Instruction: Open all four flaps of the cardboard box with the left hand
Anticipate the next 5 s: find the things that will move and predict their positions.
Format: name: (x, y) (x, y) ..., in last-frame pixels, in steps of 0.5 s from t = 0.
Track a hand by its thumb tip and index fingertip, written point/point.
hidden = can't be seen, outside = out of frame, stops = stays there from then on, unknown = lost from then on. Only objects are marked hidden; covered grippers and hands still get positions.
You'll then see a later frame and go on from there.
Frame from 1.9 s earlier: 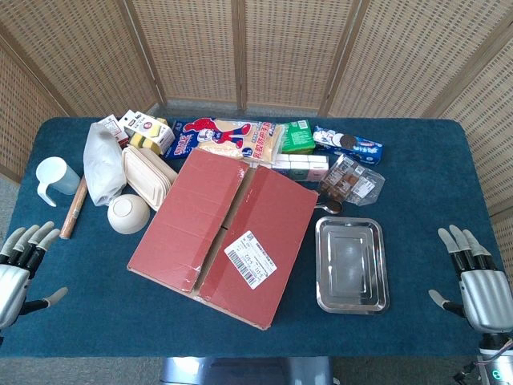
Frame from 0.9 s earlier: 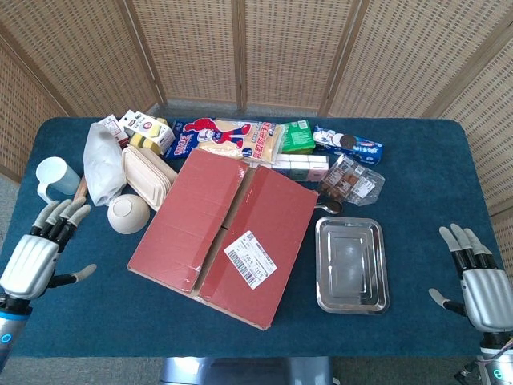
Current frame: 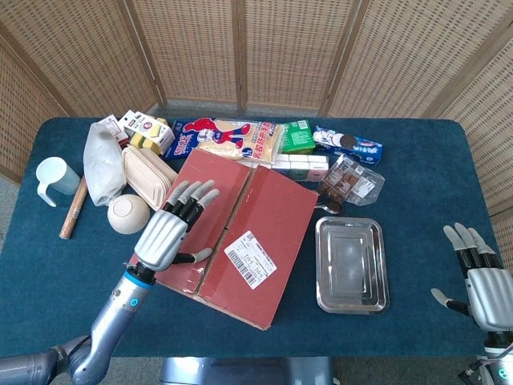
red cardboard box: (224, 238) (224, 238) (225, 238) (229, 239) (242, 244) (245, 247) (240, 247) (240, 246) (240, 246) (240, 246) (237, 242)
left robot hand: (211, 250)/(217, 192) (220, 257)/(235, 193) (244, 255)/(263, 188) (281, 254)/(301, 188) (315, 258)/(337, 196) (309, 259)/(334, 201) (279, 252)/(307, 199) (251, 241)/(279, 191) (230, 230)/(259, 179) (215, 214)/(247, 160) (180, 195)/(209, 136)

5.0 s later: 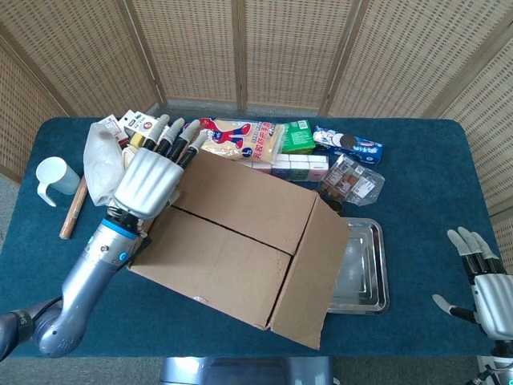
red cardboard box: (236, 241) (221, 236) (216, 234) (216, 234) (216, 234) (218, 233) stops
left robot hand: (178, 193)/(206, 135) (127, 184)/(148, 122) (118, 201)/(135, 140) (129, 225)/(147, 167) (155, 233)/(172, 178) (183, 219)/(199, 164) (200, 211)/(218, 156) (204, 211)/(222, 158) (207, 211)/(227, 158) (213, 203)/(235, 143) (229, 177)/(254, 117)
right robot hand: (434, 296)/(449, 231) (430, 297)/(444, 232) (428, 297)/(440, 233) (426, 297)/(436, 233) stops

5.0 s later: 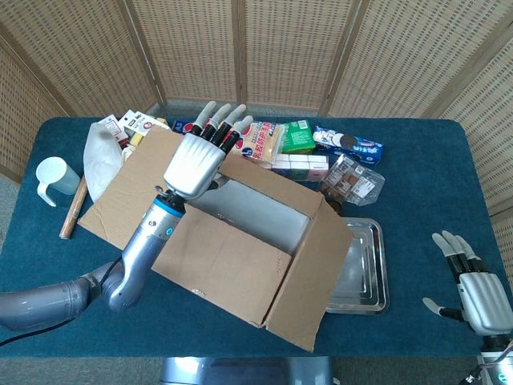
red cardboard box: (220, 231) (224, 223) (226, 219) (227, 218) (228, 219) (227, 222) stops
left robot hand: (227, 179)/(252, 119) (254, 156)/(280, 97) (268, 141)/(294, 82) (261, 136)/(286, 77) (258, 137)/(282, 80) (255, 140)/(281, 85) (225, 160)/(255, 107) (195, 194)/(227, 148) (195, 209)/(218, 179) (208, 215)/(221, 187) (231, 209)/(219, 189)
right robot hand: (424, 299)/(434, 235) (426, 298)/(437, 234) (426, 297)/(436, 233) (423, 296)/(433, 232) (425, 295)/(436, 231) (424, 297)/(434, 233) (420, 298)/(428, 234) (418, 299)/(425, 235) (417, 300)/(422, 236) (415, 301)/(421, 237) (413, 302)/(418, 238)

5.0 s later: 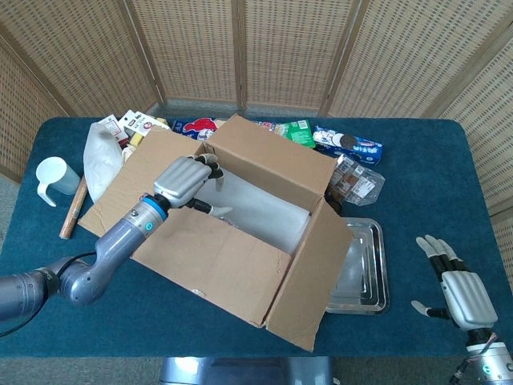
left robot hand: (231, 209)/(219, 189) (238, 213)/(220, 202) (240, 215)/(218, 210) (237, 216)/(212, 213) (232, 217)/(211, 218) (226, 213)/(208, 222) (217, 209)/(201, 225) (211, 209)/(196, 228) (211, 211)/(195, 230) (210, 210)/(194, 232) (211, 215)/(183, 244)
right robot hand: (413, 302)/(418, 238) (412, 302)/(417, 238) (411, 303)/(416, 239) (410, 303)/(414, 239) (409, 304)/(412, 240) (406, 305)/(408, 241) (404, 305)/(405, 242) (403, 306)/(404, 243) stops

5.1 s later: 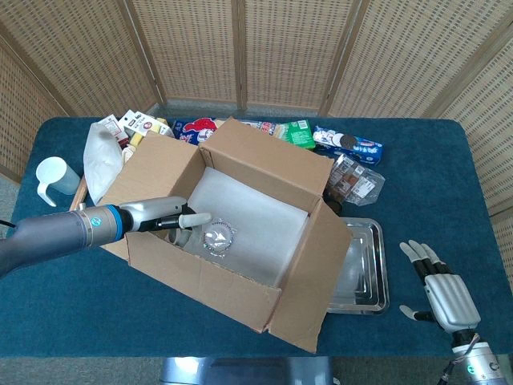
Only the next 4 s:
red cardboard box: (225, 227) (225, 227) (223, 232) (217, 248) stops
left robot hand: (211, 217)/(180, 246) (205, 229)/(187, 257) (201, 256)/(181, 287) (195, 280)/(172, 307) (191, 263)/(174, 273) (184, 222)/(182, 187) (142, 200)/(138, 131) (79, 220)/(63, 154) (47, 254)/(22, 193)
right robot hand: (401, 306)/(401, 244) (401, 306)/(401, 244) (400, 307)/(400, 244) (401, 306)/(401, 244) (401, 306)/(401, 244) (401, 306)/(401, 243) (402, 305)/(403, 242) (408, 297)/(413, 235) (414, 294)/(418, 232)

